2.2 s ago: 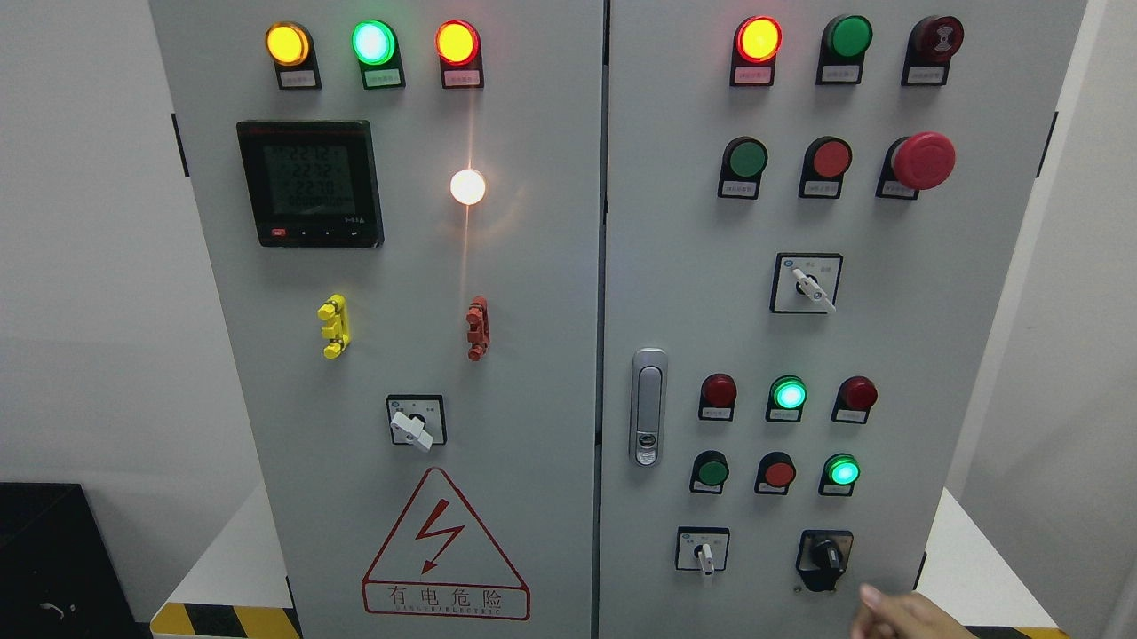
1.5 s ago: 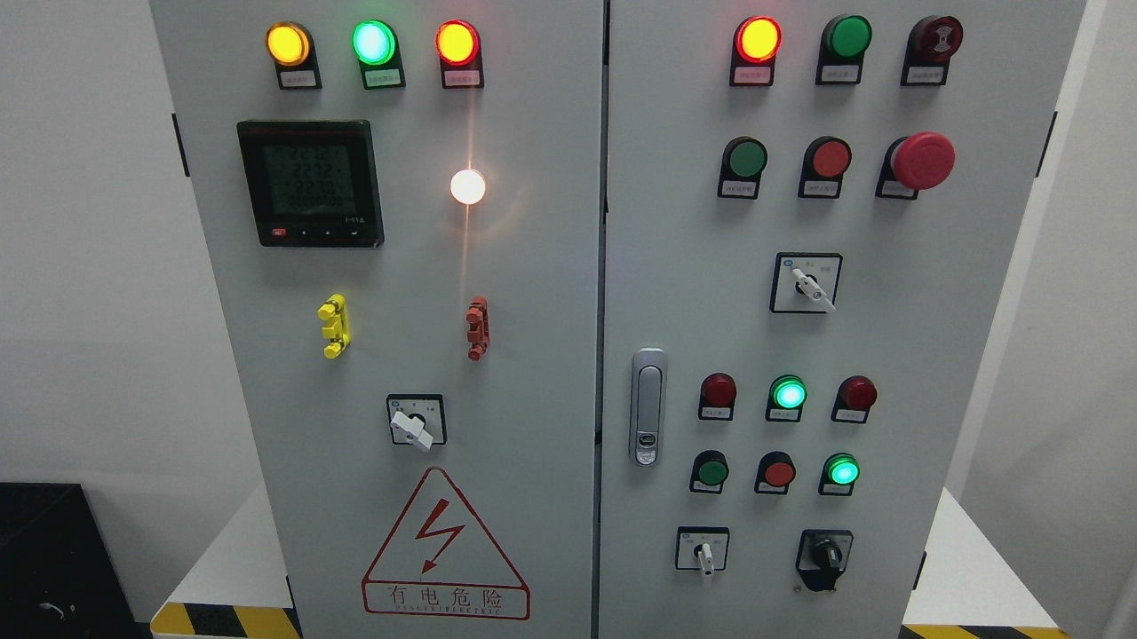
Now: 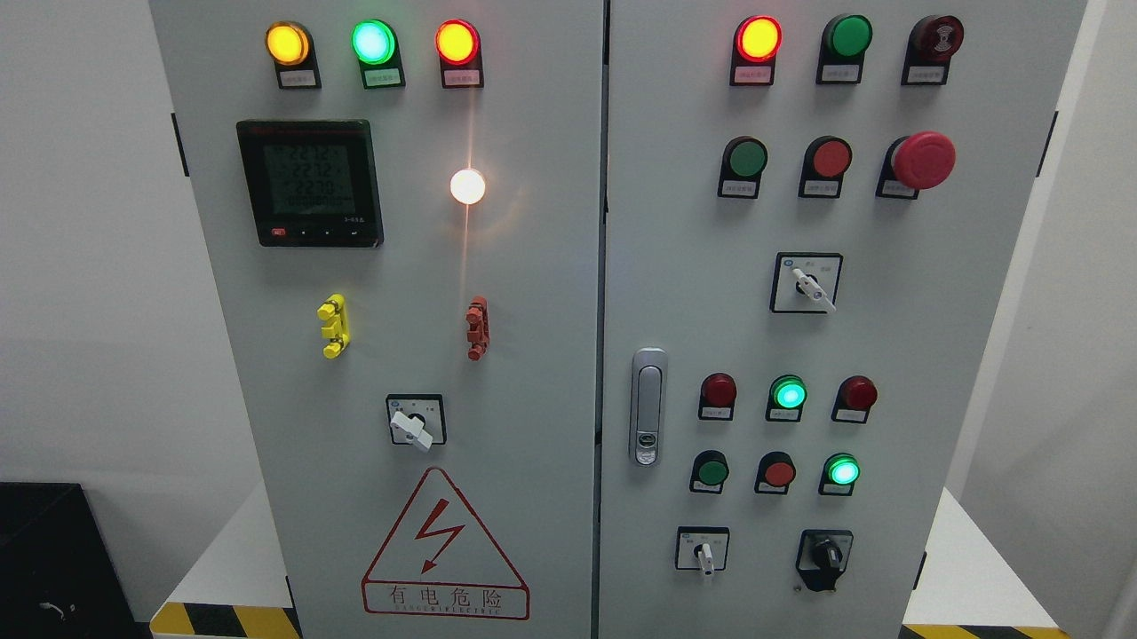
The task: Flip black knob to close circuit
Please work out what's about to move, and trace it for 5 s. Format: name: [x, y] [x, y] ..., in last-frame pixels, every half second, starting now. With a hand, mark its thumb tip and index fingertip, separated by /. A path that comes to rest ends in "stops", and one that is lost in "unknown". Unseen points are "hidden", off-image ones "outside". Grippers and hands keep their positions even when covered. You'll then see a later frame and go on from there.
grey robot hand: outside outside outside outside outside outside outside [778, 605]/[847, 603] [787, 589]/[858, 588] [796, 581]/[867, 580] [803, 578]/[874, 576]

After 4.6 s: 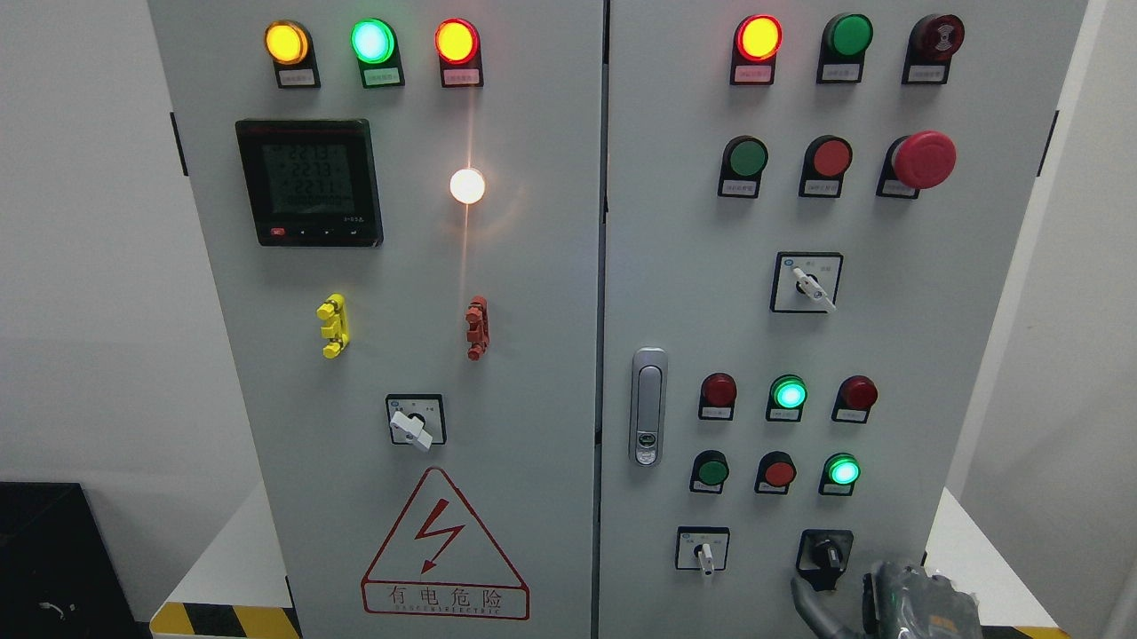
grey robot hand: [798, 580]/[869, 579] [805, 577]/[876, 575] [807, 577]/[880, 575] [808, 577]/[881, 575] [810, 576]/[884, 574] [821, 580]/[895, 574] [833, 584]/[905, 575] [837, 583]/[909, 574] [832, 578]/[905, 572] [821, 569]/[894, 568] [808, 574]/[879, 571]

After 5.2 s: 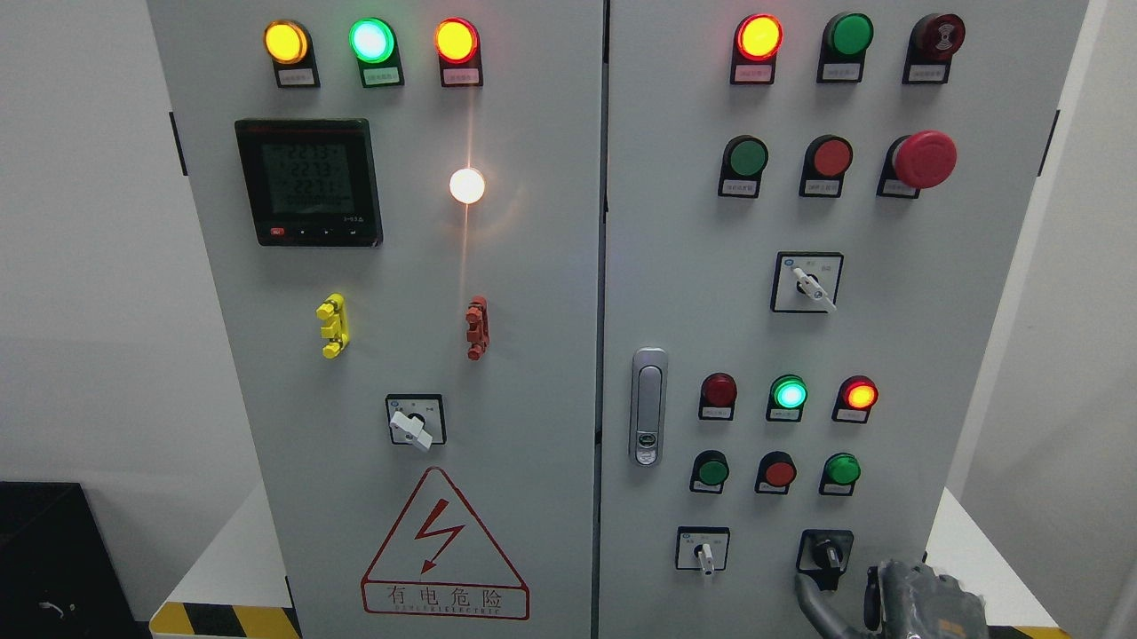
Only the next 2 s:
grey robot hand: [801, 579]/[872, 573] [819, 591]/[878, 621] [834, 606]/[881, 612] [850, 620]/[884, 604] outside

